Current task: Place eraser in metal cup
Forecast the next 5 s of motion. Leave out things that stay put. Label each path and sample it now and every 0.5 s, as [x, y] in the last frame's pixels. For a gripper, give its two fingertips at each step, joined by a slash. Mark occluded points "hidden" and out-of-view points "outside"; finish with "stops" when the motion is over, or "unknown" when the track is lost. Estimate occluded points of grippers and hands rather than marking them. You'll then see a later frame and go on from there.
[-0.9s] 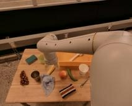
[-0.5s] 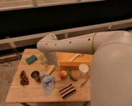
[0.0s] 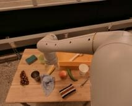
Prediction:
robot's right gripper: [46, 69]/[59, 68] [46, 69]/[59, 68] [46, 69]/[59, 68] [47, 70]/[60, 69] [56, 75]/[68, 76] [59, 79]/[71, 81] [64, 81]/[75, 85] [65, 83]/[76, 87] [64, 86]/[76, 90] [64, 88]/[75, 92] [64, 88]/[72, 92]

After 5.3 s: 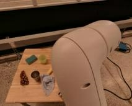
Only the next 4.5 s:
striped eraser: [66, 91] [60, 88] [55, 84] [50, 81] hidden hidden hidden hidden hidden hidden
robot's right gripper: [66, 88]/[70, 89] [65, 84]/[66, 85] [57, 79]/[58, 79] [50, 75]/[51, 75] [43, 72]/[44, 71] [38, 70]/[39, 69] [33, 71]/[37, 69] [27, 74]/[39, 66] [27, 73]/[39, 65] [26, 72]/[39, 65]

